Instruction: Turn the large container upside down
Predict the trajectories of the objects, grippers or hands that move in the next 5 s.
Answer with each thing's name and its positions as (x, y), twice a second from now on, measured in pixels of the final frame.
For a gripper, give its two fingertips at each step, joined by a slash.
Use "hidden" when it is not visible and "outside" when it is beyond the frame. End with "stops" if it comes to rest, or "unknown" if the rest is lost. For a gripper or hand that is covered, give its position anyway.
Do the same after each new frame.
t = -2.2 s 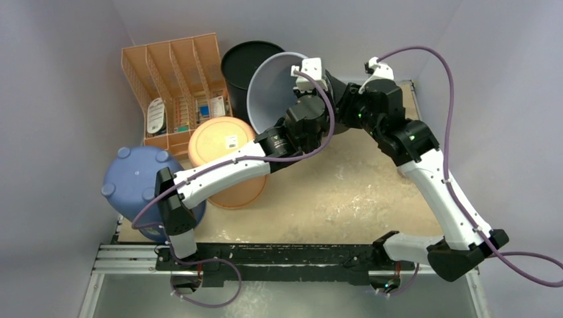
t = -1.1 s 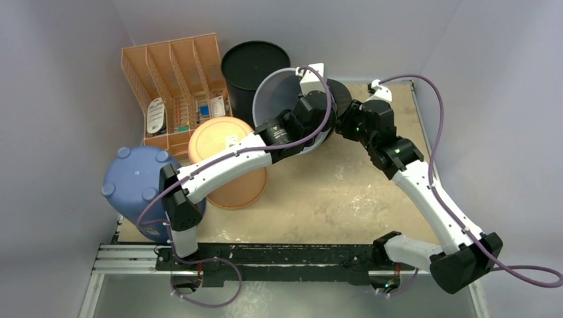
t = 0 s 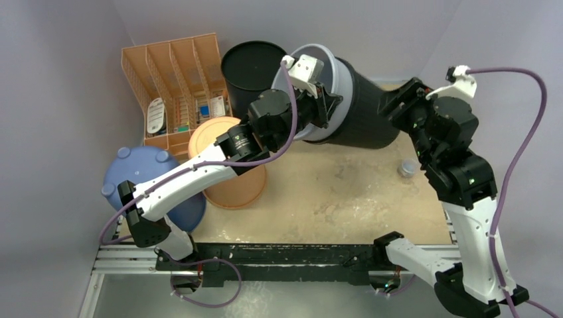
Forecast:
light grey bucket: (324, 97) (325, 122) (326, 127) (316, 108) (308, 111) (316, 113) (327, 123) (338, 133) (337, 134) (331, 129) (331, 129)
large black ribbed bin: (350, 105) (333, 142) (334, 148) (337, 126) (329, 124) (335, 131) (339, 143) (343, 155) (339, 159) (332, 152) (332, 151)
robot's left gripper: (337, 93)/(341, 95) (344, 113)/(346, 115) (352, 117)/(354, 120) (342, 88)/(345, 89) (331, 86)/(334, 86) (343, 96)/(346, 97) (354, 118)/(356, 120) (356, 124)/(357, 127) (354, 128)/(356, 132) stops
robot's right gripper: (381, 92)/(402, 103) (372, 84)/(395, 93) (376, 94)/(395, 102) (375, 106)/(397, 114) (355, 133)/(380, 141) (369, 103)/(393, 114) (359, 78)/(381, 86) (359, 89)/(373, 93) (358, 92)/(377, 96) (358, 108)/(379, 111) (362, 107)/(375, 110)

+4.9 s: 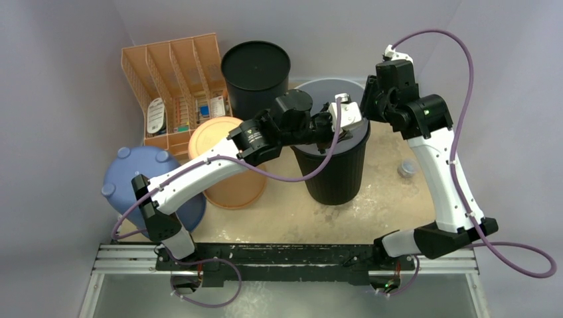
light grey bucket: (331, 129) (331, 129) (326, 121) (332, 124) (329, 128) (333, 125) (341, 124) (348, 124) (353, 123) (357, 122) (363, 119)
large black ribbed bin: (332, 151) (332, 152) (324, 145) (327, 144) (326, 146) (327, 146) (331, 146) (335, 145) (340, 143) (345, 142) (351, 138)
robot's left gripper: (351, 131)/(352, 134) (350, 132)/(351, 135) (351, 139)/(352, 143) (353, 105)/(365, 130) (241, 83)/(264, 84) (247, 108)/(266, 101) (262, 115)/(277, 107) (290, 128)/(301, 120) (306, 133)/(310, 130) (310, 131)/(311, 130) (317, 127)/(318, 126)
robot's right gripper: (362, 108)/(375, 110) (348, 101)/(373, 105) (361, 87)/(393, 96) (369, 85)/(403, 89) (297, 104)/(323, 92) (287, 126)/(304, 115) (301, 128)/(302, 128) (310, 125)/(311, 125) (313, 123)/(314, 122) (313, 122)/(314, 121) (319, 118)/(320, 118)

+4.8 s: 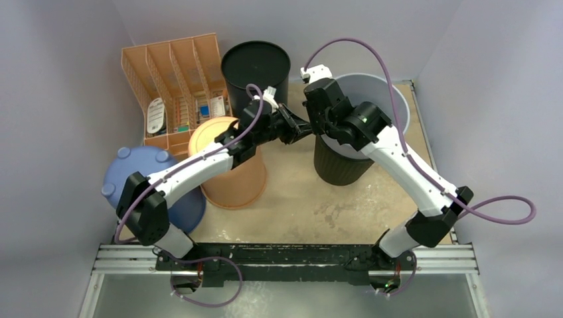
light grey bucket: (362, 121) (366, 115) (372, 108) (376, 107) (376, 116) (366, 123) (358, 126) (349, 129) (342, 132) stops
large black ribbed bin: (348, 141) (354, 135) (359, 129) (362, 128) (362, 136) (349, 139) (341, 143) (334, 147) stops
robot's left gripper: (314, 128)/(315, 127) (318, 125)/(319, 124) (322, 118)/(323, 117) (324, 121)/(325, 120) (326, 131)/(327, 130) (320, 142)/(323, 139) (308, 146)/(312, 142) (303, 145)/(307, 140) (288, 140)/(295, 134) stops
robot's right gripper: (317, 119)/(318, 119) (321, 115)/(322, 114) (325, 103)/(326, 103) (326, 105)/(328, 105) (330, 118)/(331, 118) (328, 133)/(329, 132) (318, 137)/(319, 136) (314, 138)/(315, 137) (315, 141)/(316, 140) (306, 145)/(330, 122) (286, 111)/(317, 108)

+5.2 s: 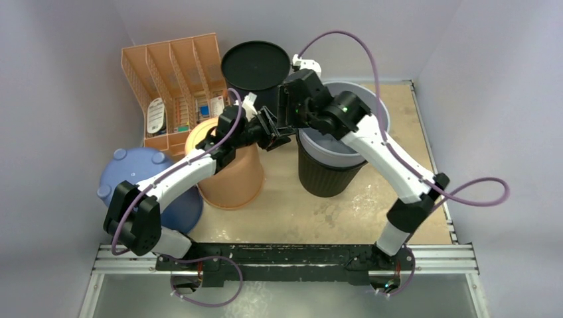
light grey bucket: (340, 129) (351, 130) (364, 130) (362, 127) (361, 125) (359, 122) (358, 122) (354, 119) (353, 116) (348, 114) (348, 114)
large black ribbed bin: (333, 150) (341, 149) (351, 148) (349, 145) (349, 144) (348, 143) (347, 143) (341, 140) (336, 134) (330, 130) (330, 130)
robot's left gripper: (290, 138)/(296, 131) (292, 137)/(298, 130) (300, 133)/(306, 124) (319, 145)/(324, 139) (321, 142)/(323, 140) (319, 141)/(321, 138) (317, 142)/(319, 140) (316, 139)/(317, 137) (315, 139)/(316, 137) stops
robot's right gripper: (281, 116)/(302, 115) (307, 111)/(307, 111) (325, 124)/(326, 124) (323, 123)/(323, 123) (321, 123)/(322, 123) (307, 116)/(320, 112) (317, 117)/(318, 117) (320, 113)/(320, 112) stops

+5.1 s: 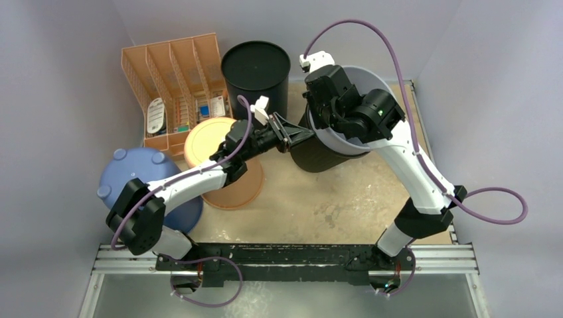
light grey bucket: (348, 114) (354, 123) (365, 132) (363, 131) (359, 131) (361, 125) (364, 120) stops
large black ribbed bin: (330, 130) (334, 137) (351, 149) (353, 150) (352, 151) (352, 146) stops
robot's left gripper: (311, 138)/(312, 136) (303, 138)/(303, 138) (300, 147)/(303, 145) (293, 137)/(299, 130) (300, 137)/(308, 129) (303, 143)/(310, 136) (302, 145)/(310, 138) (314, 143)/(320, 135) (322, 139)/(325, 133) stops
robot's right gripper: (322, 110)/(322, 110) (335, 112)/(335, 112) (326, 119)/(326, 119) (318, 139)/(344, 125) (307, 113)/(339, 115) (313, 103)/(327, 105) (328, 108)/(329, 108) (325, 112)/(326, 112) (323, 112)/(324, 112) (316, 114)/(327, 112) (323, 115)/(324, 115)

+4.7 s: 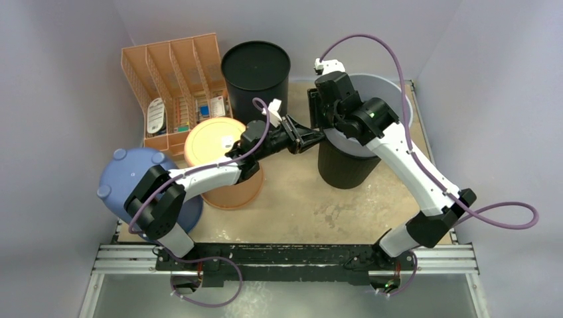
light grey bucket: (363, 121) (366, 122) (369, 120) (373, 112) (376, 108) (376, 111) (361, 120) (346, 120) (336, 121) (334, 122) (346, 119)
large black ribbed bin: (353, 142) (354, 143) (358, 141) (360, 134) (361, 130) (361, 132) (346, 138) (336, 139) (331, 140) (331, 140) (339, 139)
robot's left gripper: (323, 137)/(324, 134) (323, 137)/(325, 133) (325, 133)/(326, 132) (329, 124)/(330, 123) (328, 126)/(329, 125) (329, 129)/(329, 127) (322, 141)/(324, 138) (302, 148)/(311, 140) (286, 141)/(297, 131) (270, 124)/(285, 115) (270, 125)/(285, 117)
robot's right gripper: (315, 116)/(329, 114) (323, 116)/(324, 115) (323, 114)/(325, 114) (330, 100)/(331, 99) (331, 100)/(332, 100) (331, 106)/(332, 106) (326, 123)/(327, 123) (313, 136)/(324, 128) (303, 125)/(332, 111) (285, 99)/(314, 99) (304, 92)/(305, 92)

